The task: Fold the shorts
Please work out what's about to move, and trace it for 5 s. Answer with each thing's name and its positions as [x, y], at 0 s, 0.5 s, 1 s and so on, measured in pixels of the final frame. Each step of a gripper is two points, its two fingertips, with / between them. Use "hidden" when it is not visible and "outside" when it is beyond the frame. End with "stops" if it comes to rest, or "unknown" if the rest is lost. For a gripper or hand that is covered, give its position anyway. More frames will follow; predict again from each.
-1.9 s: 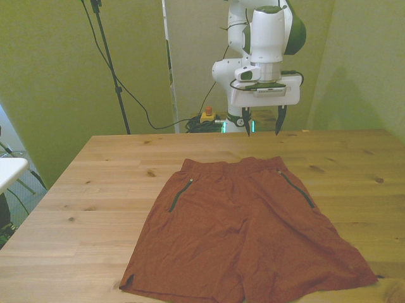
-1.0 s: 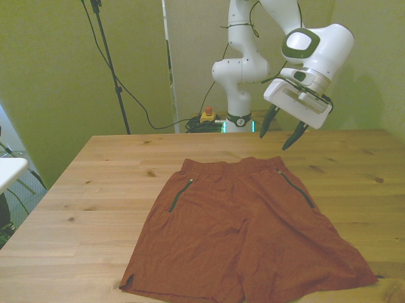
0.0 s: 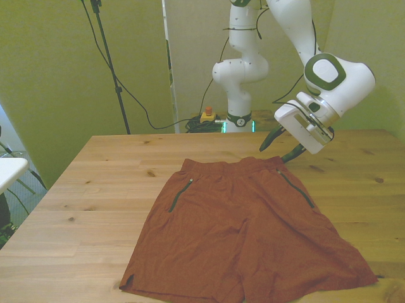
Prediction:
rust-orange shorts: [243, 237] [243, 237] [243, 237] [243, 238] [246, 237] [248, 235] [248, 233] [239, 228] [220, 228] [212, 226] [206, 226]
gripper: [263, 150]/[278, 162] [269, 154]/[282, 165] [275, 160]/[283, 166] [274, 165]/[276, 167] [287, 162]/[287, 162] [284, 150]/[284, 150] [276, 142]/[276, 142] [246, 136]/[246, 136] [215, 135]/[215, 135] [201, 132]/[201, 132] [177, 141]/[177, 141]

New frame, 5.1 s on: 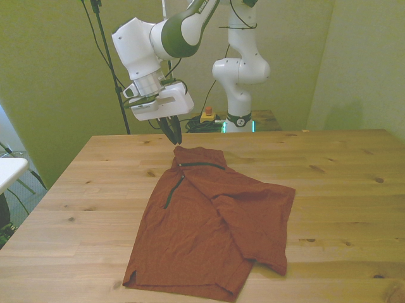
gripper: [177, 142]/[178, 142] [180, 130]/[193, 130] [250, 144]/[272, 154] [260, 154]/[274, 168] [273, 166]/[285, 177] [268, 175]/[283, 187] [259, 182]/[276, 194] [263, 188]/[277, 197] [268, 194]/[273, 197] [269, 188]/[269, 188] [216, 163]/[216, 163]

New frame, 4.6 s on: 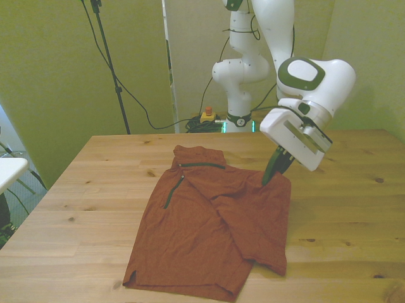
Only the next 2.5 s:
rust-orange shorts: [206, 224] [198, 227] [189, 229] [181, 232] stops
gripper: [265, 182]/[265, 182] [202, 159]/[202, 159] [145, 159]/[145, 159] [109, 145]/[114, 149] [133, 137]/[154, 146] [233, 141]/[259, 141]

